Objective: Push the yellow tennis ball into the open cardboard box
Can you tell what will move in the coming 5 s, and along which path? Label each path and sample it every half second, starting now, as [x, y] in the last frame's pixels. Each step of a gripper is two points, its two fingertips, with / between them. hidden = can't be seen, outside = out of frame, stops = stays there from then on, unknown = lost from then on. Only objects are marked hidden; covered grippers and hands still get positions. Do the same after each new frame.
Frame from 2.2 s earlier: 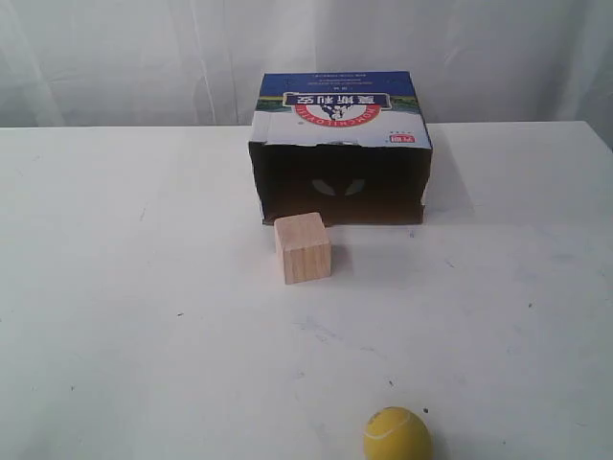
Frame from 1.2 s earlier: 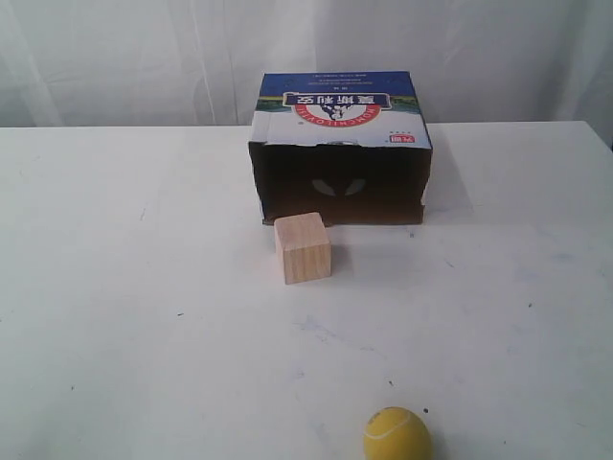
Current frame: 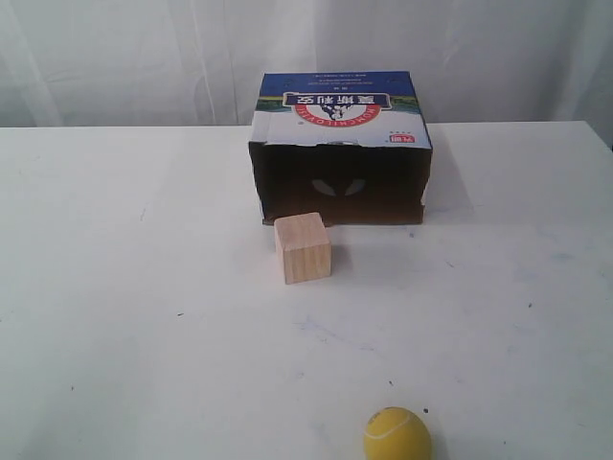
yellow tennis ball: [397, 440] [397, 440] [397, 440] [411, 417] [428, 387] [444, 359] [447, 338] [434, 326] [428, 307] [423, 286] [434, 262]
robot's right gripper: outside [551, 215]/[551, 215] [401, 416]/[401, 416] [386, 397]/[386, 397] [394, 283]/[394, 283] [428, 326]/[428, 326] [442, 293]/[442, 293] [399, 239]/[399, 239] [406, 287]/[406, 287] [415, 231]/[415, 231] [449, 227]/[449, 227]

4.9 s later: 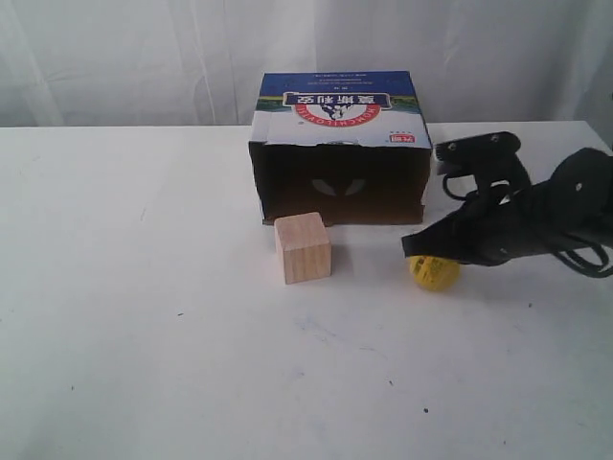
yellow tennis ball: [434, 266] [432, 246] [422, 245] [409, 247] [406, 249] [409, 251] [413, 253] [417, 254] [418, 254] [412, 254] [401, 253]
robot's right gripper: [442, 243]/[442, 243] [440, 222]/[441, 222] [422, 223]/[422, 223] [384, 224]/[384, 224] [384, 212]/[385, 212] [383, 228]/[384, 228] [420, 239]/[420, 239] [390, 210]/[390, 210] [408, 233]/[408, 233] [389, 232]/[389, 232] [386, 204]/[386, 204]

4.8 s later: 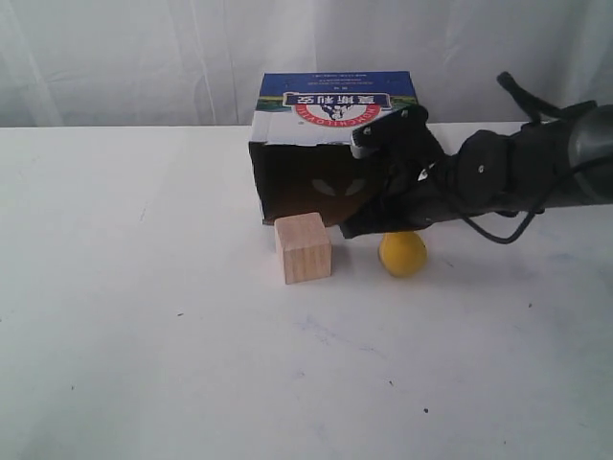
yellow tennis ball: [402, 253] [400, 254] [400, 241] [404, 237] [406, 225] [404, 221] [400, 221] [404, 224] [406, 225] [379, 184] [342, 144]
robot's right gripper: [376, 211]/[376, 211] [391, 238]/[391, 238] [391, 211]/[391, 211] [394, 172]/[394, 172] [410, 206]/[410, 206] [394, 201]/[394, 201] [393, 199]/[393, 199] [392, 193]/[393, 193] [424, 247]/[424, 247] [401, 169]/[401, 169] [392, 223]/[392, 223]

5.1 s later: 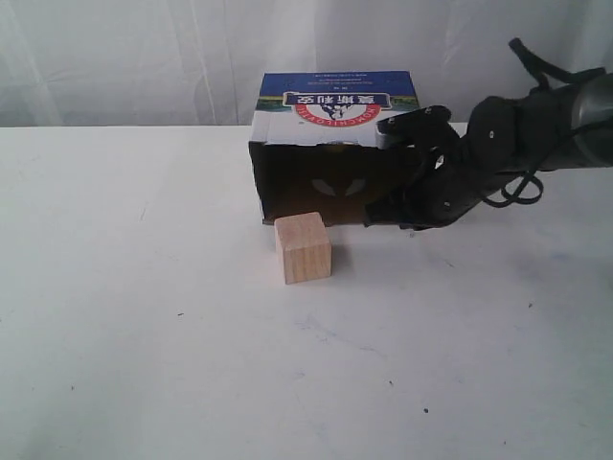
yellow tennis ball: [334, 136] [316, 140] [307, 143] [310, 146] [314, 149] [305, 151] [290, 147] [287, 138] stops
robot's right gripper: [403, 223]/[403, 223] outside outside outside outside outside outside stops

